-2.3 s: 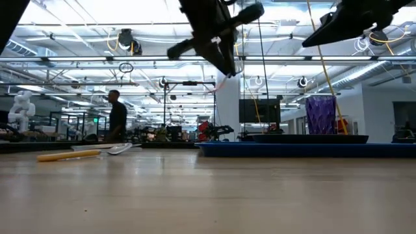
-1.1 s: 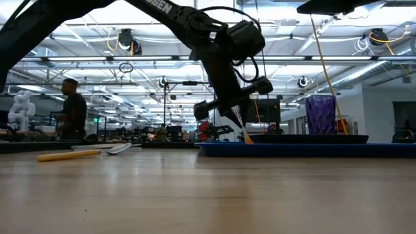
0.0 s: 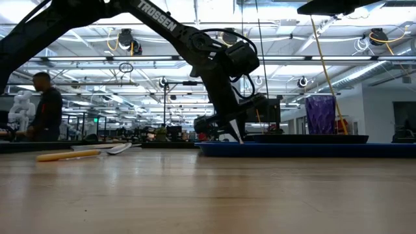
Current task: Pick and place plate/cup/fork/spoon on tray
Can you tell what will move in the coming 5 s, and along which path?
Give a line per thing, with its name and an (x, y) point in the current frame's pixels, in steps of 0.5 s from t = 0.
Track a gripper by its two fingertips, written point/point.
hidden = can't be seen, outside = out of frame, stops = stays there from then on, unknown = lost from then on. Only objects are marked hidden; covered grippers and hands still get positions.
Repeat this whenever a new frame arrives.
fork with orange handle: (240, 138) (239, 145) stops
left gripper: (239, 142)/(243, 141) (234, 144)/(242, 142) (232, 142)/(239, 141) (235, 144)/(239, 143) (235, 146)/(240, 146) (238, 149)/(243, 148) (240, 129)/(245, 128) (225, 107)/(230, 106) (183, 90)/(190, 90) (131, 112)/(149, 115) (99, 127)/(121, 130)
right gripper: (298, 14)/(297, 10) (298, 14)/(297, 11) (299, 15)/(298, 12) (299, 15)/(298, 12) (300, 18)/(299, 14) (300, 19)/(299, 15) (301, 20)/(299, 16) (302, 19)/(300, 15) (306, 16)/(304, 11) (306, 20)/(303, 16) (306, 30)/(304, 26)

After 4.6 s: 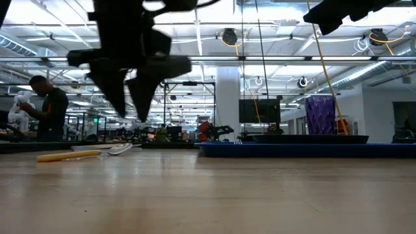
spoon with yellow handle: (85, 153) (85, 153) (85, 153) (85, 153) (85, 153) (89, 153) (88, 153) (92, 153) (108, 144) (159, 105) (210, 81)
left gripper: (123, 118)/(143, 122) (95, 128)/(118, 131) (103, 138)/(125, 140) (90, 150)/(111, 153) (89, 154)/(110, 156) (98, 150)/(110, 151) (92, 154)/(108, 156) (103, 154)/(112, 155) (126, 143)/(132, 144) (170, 101)/(175, 101) (211, 77)/(216, 75)
right gripper: (306, 21)/(303, 18) (306, 31)/(304, 27) (300, 36)/(298, 32) (298, 39)/(296, 36) (298, 39)/(296, 36) (301, 44)/(299, 41) (305, 50)/(303, 46) (304, 49)/(302, 45) (304, 48)/(302, 44) (314, 50)/(312, 47) (321, 43)/(320, 40)

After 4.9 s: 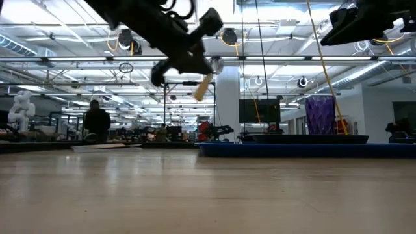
spoon with yellow handle: (208, 78) (226, 104) (224, 115) (220, 126) (224, 130) (226, 140) hidden hidden hidden hidden hidden
left gripper: (209, 74)/(214, 72) (224, 98)/(228, 96) (223, 111)/(227, 109) (220, 123)/(224, 121) (223, 127)/(227, 125) (223, 139)/(228, 137) (221, 135)/(228, 131) (219, 130)/(229, 125) (219, 113)/(228, 110) (217, 123)/(222, 123) (216, 140)/(219, 141)
right gripper: (322, 45)/(320, 42) (320, 25)/(318, 22) (320, 24)/(318, 21) (320, 23)/(318, 20) (319, 22)/(318, 18) (320, 17)/(319, 14) (321, 20)/(319, 17) (322, 22)/(320, 19) (322, 34)/(320, 31) (315, 48)/(313, 44) (303, 48)/(301, 45)

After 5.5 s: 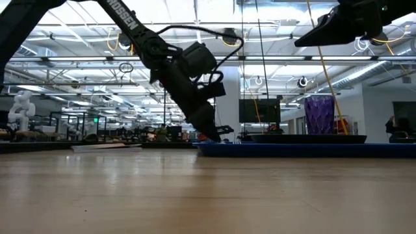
left gripper: (218, 142)/(221, 143) (218, 147)/(221, 148) (215, 136)/(218, 137) (214, 140)/(217, 141) (213, 144)/(216, 145) (214, 145)/(217, 146) (217, 108)/(220, 108) (215, 53)/(218, 50) (190, 61)/(193, 57) (171, 69)/(174, 65) (167, 69)/(169, 66)
right gripper: (296, 46)/(294, 43) (296, 47)/(294, 44) (296, 47)/(294, 44) (296, 47)/(294, 44) (296, 47)/(294, 44) (296, 48)/(294, 45) (296, 47)/(294, 44) (303, 36)/(301, 32) (307, 41)/(305, 38) (308, 55)/(306, 51) (312, 70)/(310, 66)

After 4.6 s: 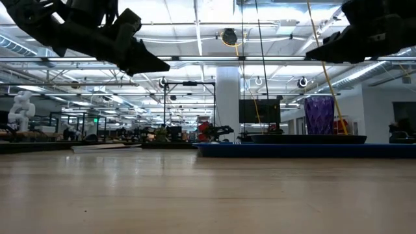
left gripper: (168, 70)/(170, 66) (167, 69)/(169, 66) (167, 67)/(169, 64) (167, 65)/(170, 62) (165, 67)/(167, 63) (150, 83)/(153, 79) (138, 86)/(140, 83) (123, 61)/(125, 57) (107, 62)/(109, 58) (94, 67)/(97, 63) (93, 53)/(95, 49)
right gripper: (307, 58)/(306, 54) (313, 73)/(311, 69) (323, 66)/(321, 62) (331, 57)/(329, 52) (334, 52)/(331, 48) (334, 50)/(331, 46) stops

